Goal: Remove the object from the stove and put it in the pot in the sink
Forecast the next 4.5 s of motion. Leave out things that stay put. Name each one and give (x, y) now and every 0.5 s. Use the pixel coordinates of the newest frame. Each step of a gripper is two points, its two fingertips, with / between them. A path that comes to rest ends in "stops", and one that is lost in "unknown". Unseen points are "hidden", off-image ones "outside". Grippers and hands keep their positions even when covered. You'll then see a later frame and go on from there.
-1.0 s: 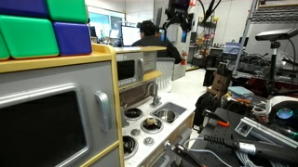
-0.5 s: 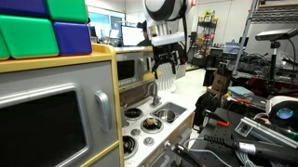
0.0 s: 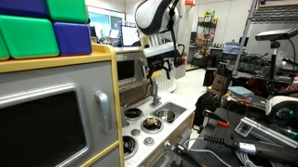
small tan toy: (151, 122) (151, 122) (151, 122) (151, 122) (151, 122) (152, 122) (157, 114) (168, 106) (169, 112) (165, 116)
gripper: (169, 79)/(153, 85) (163, 94)/(147, 97) (162, 107)/(148, 109) (160, 115)/(145, 117) (161, 117)/(147, 120) (160, 119)/(148, 122) (157, 118)/(152, 119) (173, 105)/(171, 105) (176, 104)/(168, 104) (173, 98)/(160, 97)

